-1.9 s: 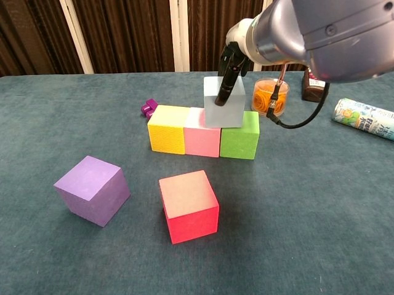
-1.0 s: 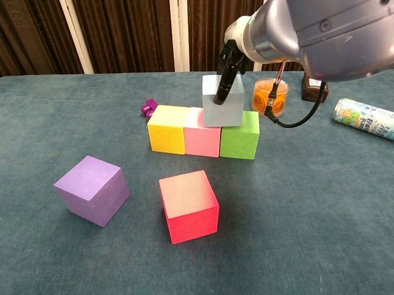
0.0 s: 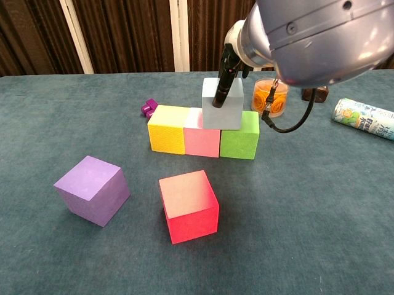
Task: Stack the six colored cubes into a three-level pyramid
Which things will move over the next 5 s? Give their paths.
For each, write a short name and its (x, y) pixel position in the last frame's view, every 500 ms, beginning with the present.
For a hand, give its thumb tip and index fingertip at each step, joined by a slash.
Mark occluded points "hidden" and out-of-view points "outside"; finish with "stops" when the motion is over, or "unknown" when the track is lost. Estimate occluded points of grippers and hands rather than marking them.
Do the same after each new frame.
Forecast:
right robot hand: (217, 105)/(221, 82) (214, 105)/(219, 82) (213, 106)/(218, 82) (213, 104)/(217, 81) (211, 103)/(216, 80) (211, 105)/(217, 81) (210, 104)/(216, 80) (209, 106)/(213, 82) (210, 102)/(214, 77) (213, 104)/(217, 80) (213, 104)/(216, 81)

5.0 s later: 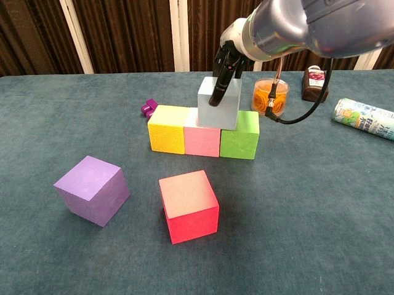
right robot hand: (213, 104)/(216, 81) (215, 101)/(218, 78) (216, 103)/(219, 80) (215, 104)/(219, 81) (217, 104)/(220, 81) (216, 104)/(219, 81) (218, 105)/(217, 78) (220, 104)/(218, 67) (224, 95)/(222, 45) outside outside

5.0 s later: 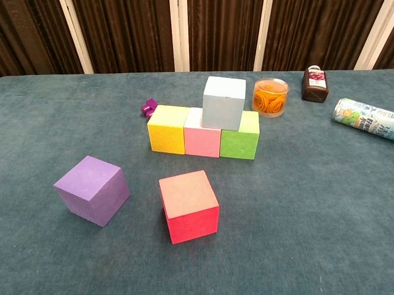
purple cube: (93, 191) (93, 191) (93, 191) (93, 191) (93, 190) (94, 189) (94, 182) (90, 166) (102, 101) (139, 84) (164, 89)
left robot hand: outside (14, 148)/(52, 90) (44, 184)/(105, 126) (70, 201)/(125, 151) (71, 199)/(125, 154) (70, 197)/(120, 156) (71, 189)/(112, 159) (67, 173)/(106, 141) (82, 106)/(116, 74) (127, 85)/(150, 61) (155, 90)/(174, 66)

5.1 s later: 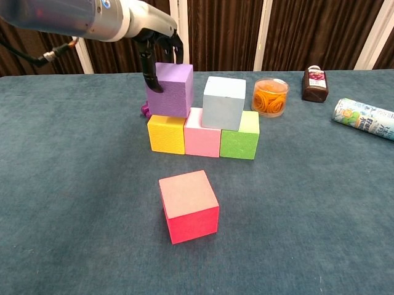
purple cube: (169, 90) (173, 91) (179, 95) (183, 97) stops
left robot hand: (161, 91)/(179, 67) (165, 93)/(183, 68) (171, 96)/(189, 72) (175, 99)/(192, 75) (175, 101)/(192, 76) (177, 102)/(194, 77) (176, 103)/(194, 78) (172, 101)/(190, 76) (172, 101)/(190, 76) (173, 101)/(190, 76) (175, 102)/(192, 77)

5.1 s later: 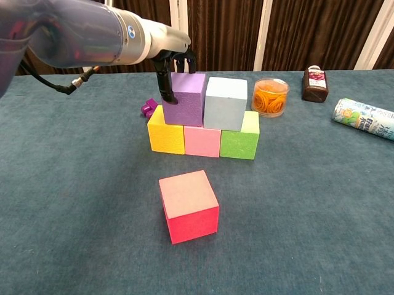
left robot hand: (176, 103)/(192, 77) (175, 107)/(194, 72) (177, 95)/(200, 49) (159, 45)/(185, 13) (87, 29)/(119, 0) outside outside outside outside outside outside
right robot hand: outside outside outside outside outside (387, 186)/(363, 125) (357, 171)/(337, 113) (327, 164)/(310, 107) (300, 159)/(285, 103) (279, 161)/(265, 106) (262, 158)/(249, 103)

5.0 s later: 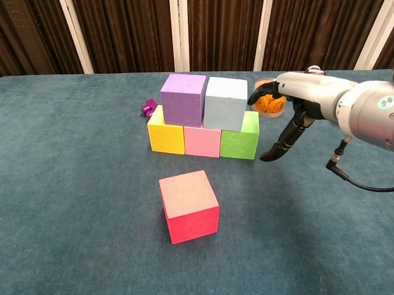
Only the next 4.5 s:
right robot hand: (262, 158)/(249, 103) (254, 155)/(243, 101) (257, 155)/(247, 103) (277, 148)/(265, 95) (310, 173)/(285, 111) (308, 218)/(269, 144) (273, 237)/(232, 151) (240, 229)/(205, 141) (222, 227)/(189, 151) (209, 227)/(180, 163)

